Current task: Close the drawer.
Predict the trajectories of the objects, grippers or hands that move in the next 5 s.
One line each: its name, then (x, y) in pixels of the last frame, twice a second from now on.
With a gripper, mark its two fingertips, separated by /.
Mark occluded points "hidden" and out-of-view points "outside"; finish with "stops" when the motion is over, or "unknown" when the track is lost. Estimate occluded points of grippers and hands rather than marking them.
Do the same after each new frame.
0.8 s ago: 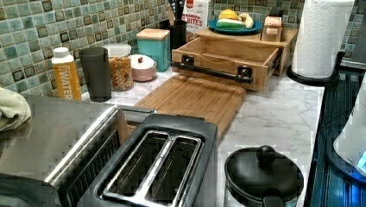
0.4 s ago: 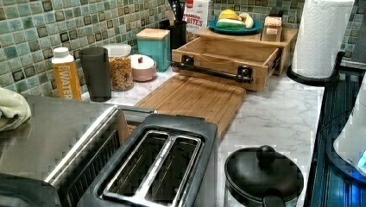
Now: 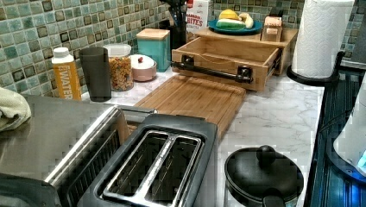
wooden drawer with black handle: (225, 62) (225, 62) (225, 62) (225, 62) (226, 61) (228, 59) (233, 55) (236, 52) (239, 50) stops
robot gripper: (178, 33)/(181, 33) (172, 54)/(176, 54) (172, 70)/(176, 70) (183, 85)/(187, 85) (199, 88)/(202, 88) (207, 79)/(210, 79) (213, 74)/(217, 74) (219, 69)/(223, 69) (225, 65)/(229, 65) (228, 63)/(231, 63) (228, 63)/(232, 63)

